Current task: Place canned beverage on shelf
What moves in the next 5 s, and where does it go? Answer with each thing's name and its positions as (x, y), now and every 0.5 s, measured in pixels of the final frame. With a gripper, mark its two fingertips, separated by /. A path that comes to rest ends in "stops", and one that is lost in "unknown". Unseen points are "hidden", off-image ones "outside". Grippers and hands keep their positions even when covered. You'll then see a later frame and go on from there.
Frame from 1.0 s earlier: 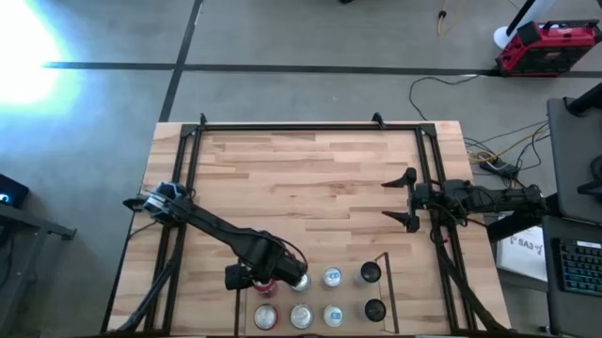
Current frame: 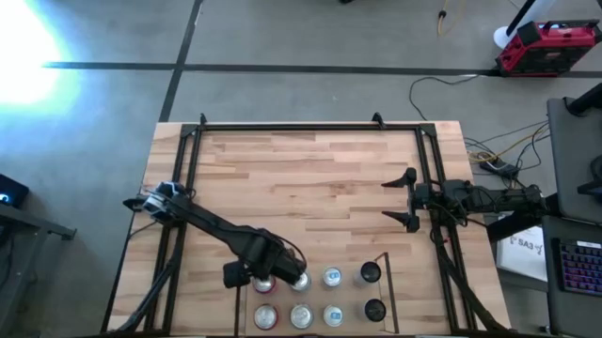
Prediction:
robot's left gripper: (253, 281)/(277, 274) (268, 228)/(292, 224) (334, 177)/(353, 187) (342, 164)/(360, 178) (301, 159)/(312, 174) (248, 167)/(254, 181) (234, 170)/(239, 185) (229, 166)/(238, 186) stops

